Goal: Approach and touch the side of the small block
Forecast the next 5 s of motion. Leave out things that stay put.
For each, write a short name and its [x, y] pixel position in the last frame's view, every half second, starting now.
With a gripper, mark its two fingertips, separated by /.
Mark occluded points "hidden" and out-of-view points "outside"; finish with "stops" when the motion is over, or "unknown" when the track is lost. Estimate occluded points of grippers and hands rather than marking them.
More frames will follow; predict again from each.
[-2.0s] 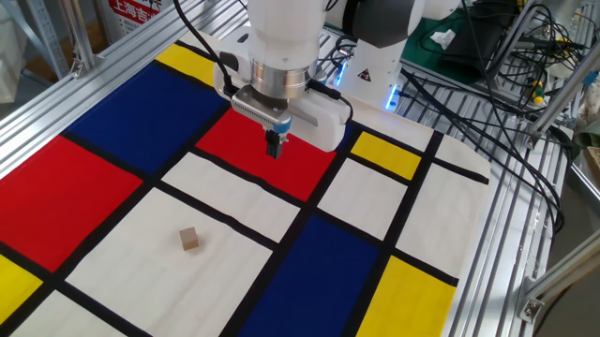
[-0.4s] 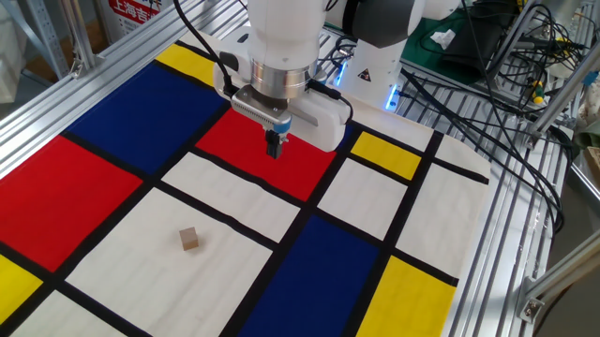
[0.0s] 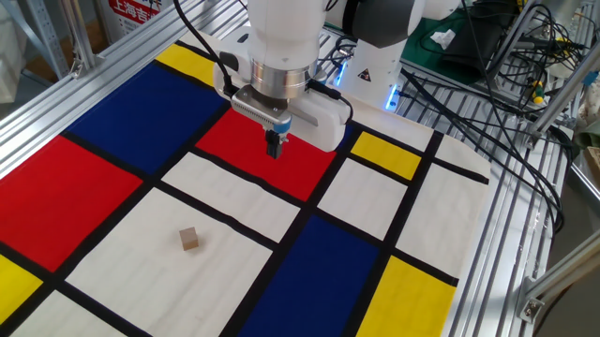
robot gripper: [270, 155]/[276, 157] [271, 154]/[277, 156] [272, 154]/[277, 155] [272, 154]/[277, 155] [272, 154]/[277, 155] [272, 154]/[277, 155] [272, 154]/[277, 155] [268, 162]/[273, 163] [263, 172]/[268, 173] [258, 182]/[263, 183] [255, 188]/[260, 190]

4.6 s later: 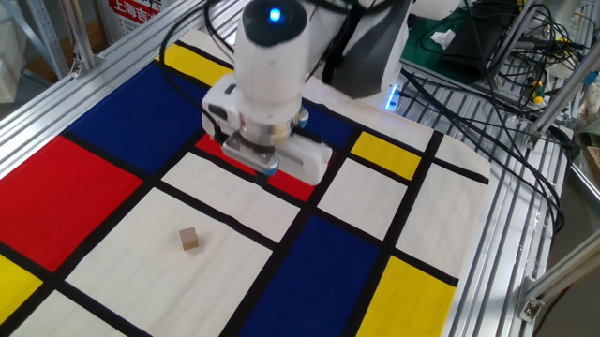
robot gripper: [258, 182]/[263, 183] [254, 189]/[260, 191] [251, 196]/[256, 199] [237, 198]/[241, 201] [220, 194]/[224, 197] [212, 192]/[216, 194] stops

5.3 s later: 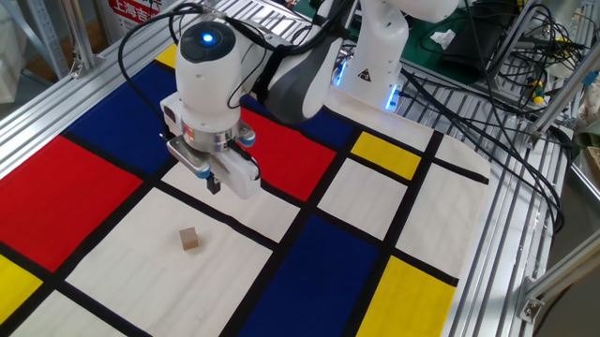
robot gripper: [211, 192]/[215, 195] [208, 191]/[212, 195] [196, 203]/[199, 207] [192, 208]/[195, 212] [189, 211]/[192, 215] [187, 215]/[189, 219] stops

